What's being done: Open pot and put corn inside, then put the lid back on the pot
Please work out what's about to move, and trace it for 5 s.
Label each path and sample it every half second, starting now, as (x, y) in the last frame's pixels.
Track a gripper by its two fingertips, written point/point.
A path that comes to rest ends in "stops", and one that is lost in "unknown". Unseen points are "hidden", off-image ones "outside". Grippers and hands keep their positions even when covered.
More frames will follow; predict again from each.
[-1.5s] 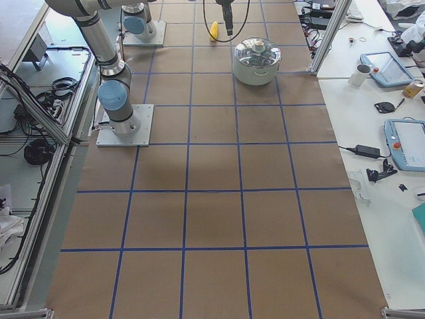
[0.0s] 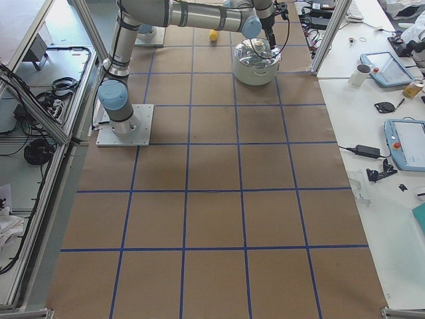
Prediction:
glass pot lid: (258, 52) (258, 52) (258, 52) (258, 52) (257, 51) (256, 45) (247, 41) (231, 41) stops
yellow corn cob: (214, 31) (214, 31) (214, 31) (214, 31) (214, 31) (211, 31) (210, 31) (211, 27) (217, 10) (230, 3) (247, 10)
robot's left gripper: outside/(227, 3) (213, 4)/(226, 8) (208, 13)/(222, 17) (208, 24)/(221, 27) (203, 33)/(216, 36) (205, 34)/(218, 37) (205, 34)/(218, 37) (205, 35)/(212, 38) (211, 17)/(217, 19) (230, 3)/(235, 4) (252, 8)/(258, 8)
robot's right gripper: (268, 39)/(273, 51) (264, 41)/(269, 52) (260, 44)/(264, 54) (260, 46)/(263, 53) (261, 46)/(263, 52) (260, 36)/(262, 42) (251, 31)/(253, 38) (235, 31)/(236, 38) stops

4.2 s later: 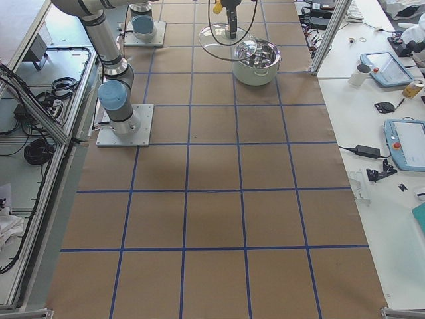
glass pot lid: (228, 42) (228, 43) (228, 43) (228, 43) (228, 43) (227, 44) (227, 45) (228, 45) (233, 45) (243, 47) (254, 49)
yellow corn cob: (218, 6) (240, 1) (253, 17) (265, 33) (264, 40) (264, 48) (263, 55) (261, 58) stops
robot's left gripper: (218, 8)/(225, 10) (240, 3)/(246, 3) (256, 18)/(262, 17) (262, 37)/(268, 36) (262, 46)/(268, 45) (261, 53)/(266, 52) (260, 57)/(266, 56) (257, 53)/(270, 51) (254, 40)/(270, 38) (246, 14)/(262, 13) outside
robot's right gripper: (233, 32)/(234, 39) (233, 32)/(234, 39) (233, 32)/(234, 39) (233, 32)/(234, 39) (233, 33)/(235, 40) (233, 34)/(234, 41) (232, 34)/(234, 41) (232, 34)/(234, 41) (234, 34)/(236, 41) (251, 34)/(254, 40) (261, 39)/(262, 46)

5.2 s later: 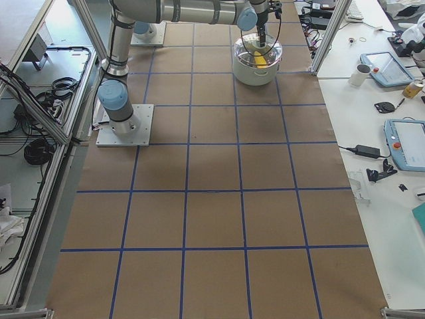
robot's right gripper: (262, 42)/(263, 49) (262, 42)/(263, 49) (262, 43)/(262, 50) (262, 45)/(263, 51) (263, 46)/(264, 52) (261, 45)/(262, 52) (261, 46)/(262, 52) (261, 47)/(262, 53) (260, 47)/(261, 54) (260, 40)/(262, 51) (249, 30)/(251, 41)

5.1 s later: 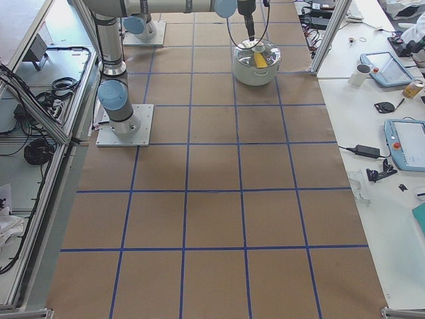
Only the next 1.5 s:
robot's right gripper: (245, 29)/(247, 40) (225, 29)/(226, 41) stops

